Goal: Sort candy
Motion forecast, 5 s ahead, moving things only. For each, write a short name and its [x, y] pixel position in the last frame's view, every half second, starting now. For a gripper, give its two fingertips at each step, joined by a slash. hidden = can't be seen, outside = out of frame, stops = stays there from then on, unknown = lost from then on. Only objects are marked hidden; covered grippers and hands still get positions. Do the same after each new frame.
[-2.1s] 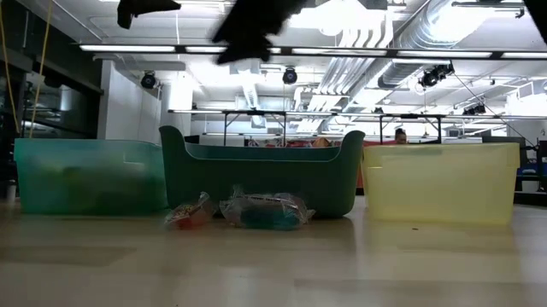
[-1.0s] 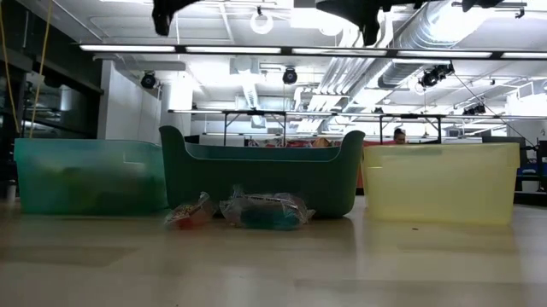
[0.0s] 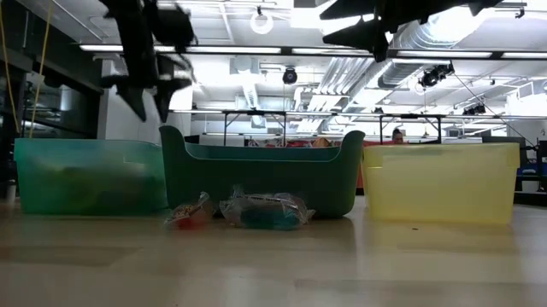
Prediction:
robot's left gripper: [146, 120]/[164, 121] [118, 160]/[136, 166] [125, 179]/[143, 184] [140, 184]/[155, 187] [153, 194]/[158, 196] [191, 166]/[191, 166] [173, 153]/[174, 153] [141, 176]/[154, 178] [142, 193]/[153, 196] [165, 175]/[165, 175] [148, 168]/[150, 168]
robot's right gripper: [320, 20]/[324, 40] [324, 49]/[334, 65] [327, 69]/[337, 84] [327, 71]/[337, 86] [329, 74]/[338, 90] [329, 75]/[338, 90] [329, 76]/[339, 91] [332, 81]/[342, 95] [334, 83]/[344, 98] [338, 90]/[347, 103] [338, 92]/[348, 106]

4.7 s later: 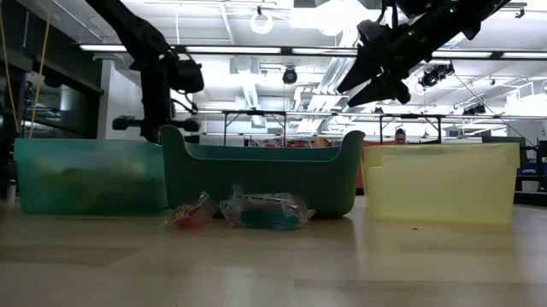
yellow and pink candy packet: hidden hidden hidden hidden [205, 73] [178, 51] [155, 79] hidden hidden hidden hidden
robot's left gripper: [161, 159]/[161, 159] [143, 174]/[149, 175] [135, 182]/[150, 183] [148, 189]/[151, 189] [204, 107]/[204, 107] [189, 30]/[189, 30] [163, 74]/[163, 74] [146, 108]/[149, 97] outside outside outside
robot's right gripper: [338, 92]/[348, 105] [338, 92]/[348, 106] [338, 92]/[348, 106] [339, 93]/[349, 107] [338, 88]/[346, 103] [325, 38]/[327, 63] outside outside outside outside [335, 24]/[348, 46]

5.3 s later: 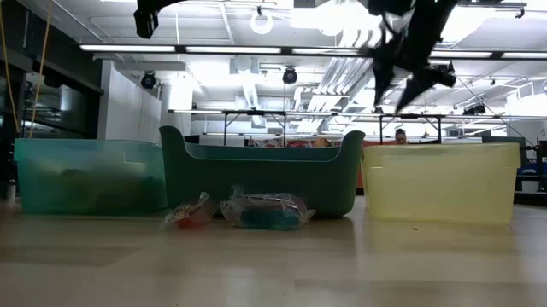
robot's left gripper: outside outside [208, 10]/outside [209, 9]/outside outside outside outside [205, 15]/outside [197, 96]/[207, 87] [193, 177]/[200, 176] [191, 193]/[194, 193]
robot's right gripper: [375, 109]/[395, 115] [410, 167]/[427, 164] [417, 190]/[432, 184] [421, 197]/[429, 194] [394, 163]/[394, 163] [384, 85]/[384, 85] [399, 113]/[404, 117] [415, 92]/[416, 104] [392, 39]/[404, 59] [386, 44]/[400, 62] [386, 44]/[399, 63]

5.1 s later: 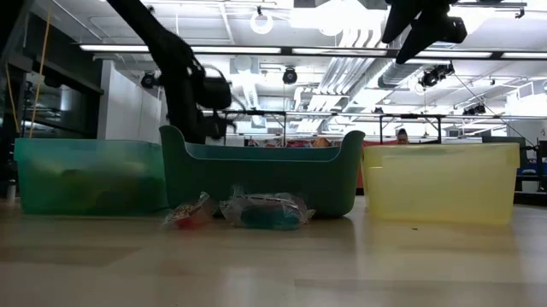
green candy in clear wrapper: hidden [268, 44] [379, 67] [406, 92] [410, 105] hidden hidden hidden hidden hidden hidden
robot's left gripper: [192, 184]/[193, 184] [263, 59]/[263, 59] [378, 69]/[378, 69] [410, 108]/[424, 92] [385, 100]/[402, 76] [372, 106]/[383, 89] [269, 41]/outside outside outside outside outside
robot's right gripper: [386, 44]/[399, 63] [380, 44]/[390, 59] outside/[391, 21] outside/[391, 19] [392, 5]/[400, 28] [384, 58]/[401, 75] [396, 19]/[408, 39] [402, 19]/[409, 37] [399, 20]/[406, 37] stops

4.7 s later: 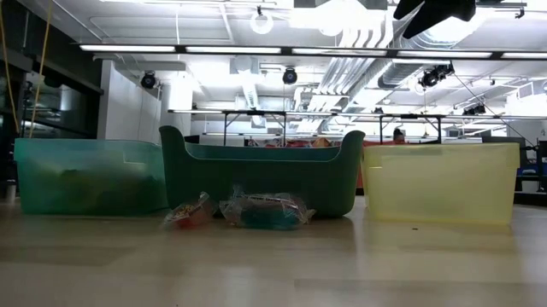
red candy in clear wrapper: hidden hidden hidden hidden [411, 57] [403, 76] hidden hidden hidden hidden hidden
robot's left gripper: outside outside outside outside [411, 48]/[413, 46] [398, 47]/[417, 20] outside outside outside outside outside
robot's right gripper: [397, 19]/[406, 37] [396, 20]/[405, 37] [396, 20]/[405, 37] outside outside outside outside outside stops

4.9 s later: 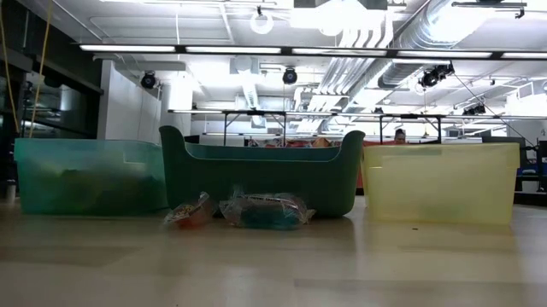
green candy in clear wrapper: hidden hidden hidden hidden [400, 92] [411, 173] [415, 206] stops
blue candy in clear wrapper: [267, 211] [267, 211] [267, 211] [267, 211] [267, 211] [267, 211] [267, 211] [267, 211] [273, 210] [288, 209] [309, 210]
robot's left gripper: outside outside outside [373, 28]/[373, 28] [396, 56]/[404, 44] [380, 21]/outside outside outside outside outside outside
robot's right gripper: outside outside outside outside outside outside outside outside/[351, 29] [270, 138]/[277, 144] [244, 202]/[264, 195] [297, 215]/[298, 214]

